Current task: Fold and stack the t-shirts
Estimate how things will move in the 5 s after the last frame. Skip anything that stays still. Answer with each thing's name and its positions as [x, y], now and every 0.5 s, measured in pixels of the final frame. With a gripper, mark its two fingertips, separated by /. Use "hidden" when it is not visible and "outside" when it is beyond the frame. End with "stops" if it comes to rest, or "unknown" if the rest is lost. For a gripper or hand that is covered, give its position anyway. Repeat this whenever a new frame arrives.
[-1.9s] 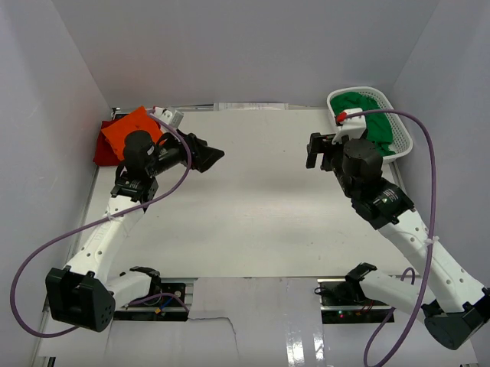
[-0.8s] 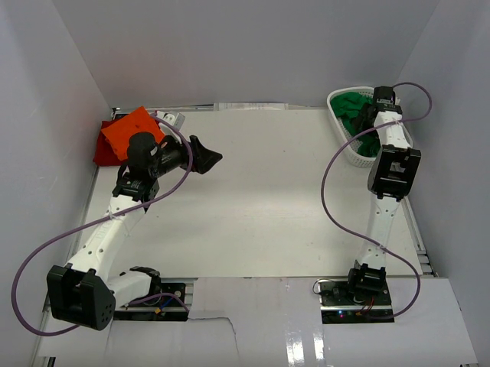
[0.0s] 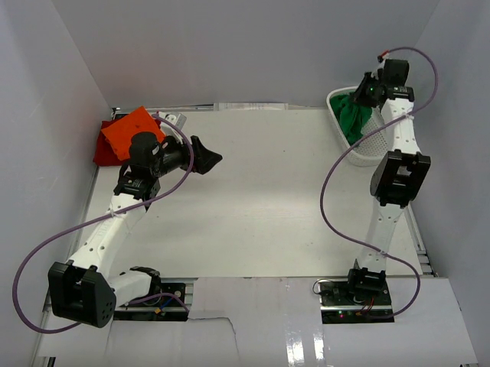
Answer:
green t-shirt: [352, 115] [294, 169] [277, 210] [291, 212] [301, 211] [301, 211] [301, 211] [301, 211] [297, 209] [278, 204] [253, 198]
robot's left gripper: [204, 150]/[222, 156] [198, 150]/[218, 154] [177, 149]/[200, 146] [175, 155]/[199, 150] [154, 160]/[175, 148] [141, 164]/[159, 148] [143, 164]/[161, 149] [143, 164]/[161, 149] [143, 164]/[161, 149] [147, 162]/[165, 148] [209, 156]/[224, 158]
robot's right gripper: [349, 99]/[350, 99] [322, 105]/[324, 104] [301, 205]/[302, 205] [314, 202]/[339, 202] [255, 193]/[275, 181] [229, 193]/[242, 180] [230, 182]/[241, 172] [239, 179]/[247, 173] [242, 178]/[242, 178] [216, 154]/[216, 154] [282, 128]/[282, 128]

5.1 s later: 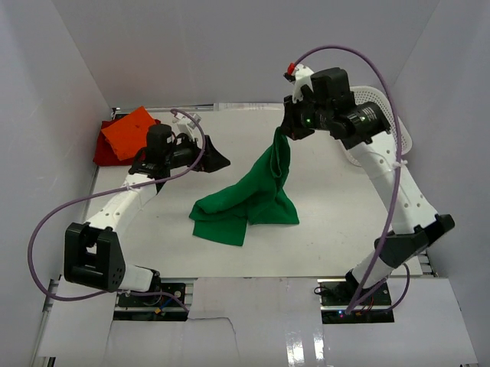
green t-shirt: [250, 197] [253, 194] [255, 191] [258, 186] [262, 180] [263, 188] [247, 202] [249, 251] stops
robot's left gripper: [214, 159]/[229, 162] [239, 182]/[255, 196] [252, 202]/[270, 215] [257, 203]/[261, 205] [260, 154]/[260, 154] [221, 168]/[221, 168] [145, 150]/[145, 150] [243, 187]/[243, 187] [247, 188]/[258, 190] [202, 168]/[219, 163] [190, 195]/[207, 190]
robot's right gripper: [281, 130]/[281, 130] [282, 115]/[282, 115] [282, 113]/[282, 113] [285, 114]/[285, 114] [314, 99]/[314, 99] [326, 132]/[326, 132] [409, 152]/[409, 152] [311, 134]/[311, 134] [313, 152]/[313, 152] stops

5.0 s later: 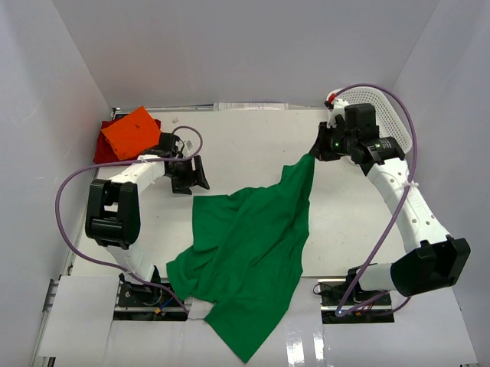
green t-shirt: [249, 255] [249, 255] [249, 255] [249, 254] [255, 160] [276, 113] [261, 122] [257, 147] [279, 120] [264, 123] [253, 180]
robot's left gripper: [192, 192]/[209, 187] [187, 200]/[204, 195] [198, 200]/[206, 197] [206, 194]/[206, 194] [198, 92]/[198, 92] [166, 60]/[166, 60] [158, 52]/[158, 52] [158, 53]/[158, 53] [194, 48]/[194, 48] [185, 117]/[185, 117] [187, 182]/[187, 182]
robot's right gripper: [311, 152]/[311, 152] [309, 156]/[309, 156] [310, 155]/[310, 155] [310, 151]/[310, 151] [313, 81]/[313, 81] [352, 34]/[352, 34] [372, 50]/[372, 50] [376, 45]/[376, 45] [372, 27]/[372, 27] [338, 121]/[338, 121] [318, 197]/[318, 197]

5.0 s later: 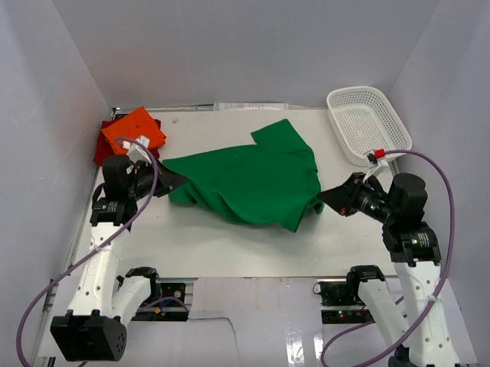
green t-shirt: [253, 180] [250, 199] [250, 195] [249, 193] [247, 193] stops
robot's left gripper: [187, 178]/[187, 178] [193, 231]/[193, 231] [196, 233]/[196, 233] [176, 220]/[176, 220] [174, 239]/[174, 239] [167, 243]/[167, 243] [169, 234]/[169, 234] [172, 229]/[172, 229] [170, 224]/[170, 224] [165, 221]/[165, 221] [165, 218]/[165, 218]
robot's right gripper: [318, 193]/[318, 193] [325, 234]/[325, 234] [331, 208]/[331, 208] [323, 179]/[323, 179] [314, 170]/[314, 170] [310, 166]/[310, 166] [305, 163]/[305, 163] [303, 156]/[303, 156] [295, 157]/[295, 157] [294, 151]/[294, 151] [298, 150]/[298, 150]

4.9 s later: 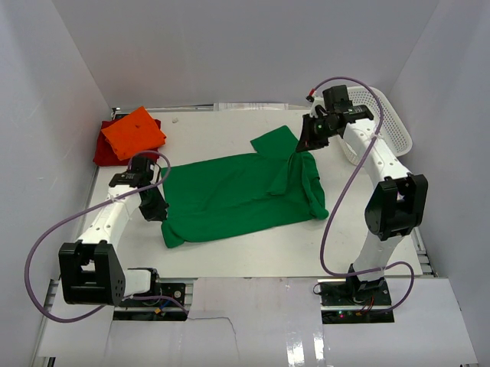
green t-shirt: [245, 190] [245, 190] [245, 190] [245, 190] [245, 189] [250, 173] [252, 164] stops
robot's left gripper: [165, 218]/[165, 218] [163, 220]/[168, 218] [151, 204]/[174, 193] [168, 194]/[190, 185] [176, 190]/[197, 182] [174, 168]/[195, 162] [180, 148]/[199, 141] [188, 152]/[210, 146] [198, 180]/[219, 173] [197, 179]/[218, 173] [193, 179]/[214, 173]
robot's right gripper: [297, 150]/[297, 150] [293, 144]/[294, 144] [302, 149]/[319, 149] [314, 190]/[327, 192] [316, 198]/[319, 198] [326, 190]/[326, 190] [326, 178]/[334, 178] [327, 166]/[339, 167] [312, 194]/[324, 194] [321, 195]/[326, 194] [328, 194]/[329, 194]

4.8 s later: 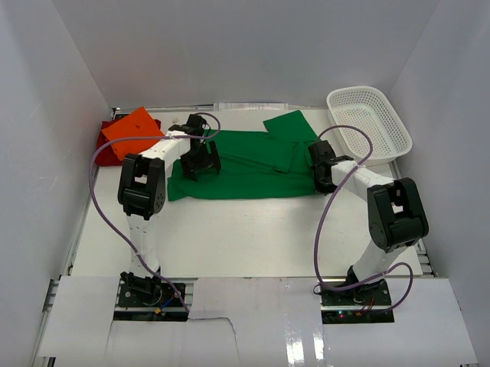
green t-shirt: [251, 161] [250, 163] [249, 164] [248, 164] [246, 165] [244, 167] stops
robot's left gripper: [196, 179]/[217, 173] [192, 178]/[213, 173] [189, 179]/[210, 174] [187, 180]/[209, 175] [187, 182]/[208, 177] [185, 184]/[206, 180] [184, 185]/[206, 180] [184, 185]/[206, 181] [181, 184]/[203, 180] stops
robot's right gripper: [326, 193]/[327, 193] [335, 205]/[335, 205] [342, 203]/[353, 201] [307, 179]/[315, 178] [277, 180]/[288, 181] [274, 178]/[279, 179] [271, 166]/[271, 166] [251, 148]/[262, 150] [264, 144]/[277, 145] [288, 190]/[301, 189] [300, 196]/[314, 195]

